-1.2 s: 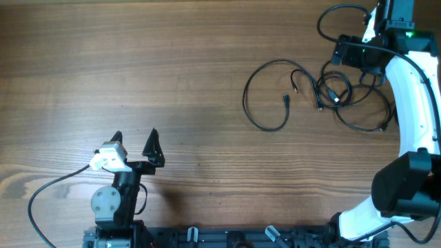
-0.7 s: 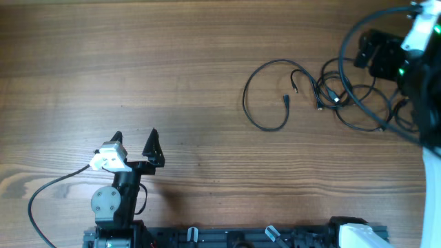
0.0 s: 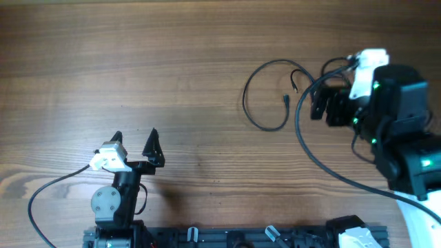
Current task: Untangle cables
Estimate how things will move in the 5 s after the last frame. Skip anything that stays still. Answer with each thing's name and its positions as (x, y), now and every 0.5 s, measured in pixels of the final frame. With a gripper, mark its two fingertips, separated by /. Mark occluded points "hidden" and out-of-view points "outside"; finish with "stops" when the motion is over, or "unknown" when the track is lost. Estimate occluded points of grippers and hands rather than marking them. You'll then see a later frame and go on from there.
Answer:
robot's right gripper: (313, 89)/(355, 88) (301, 78)/(340, 76) (308, 105)/(349, 95) (306, 126)/(346, 118) (302, 132)/(339, 124) stops

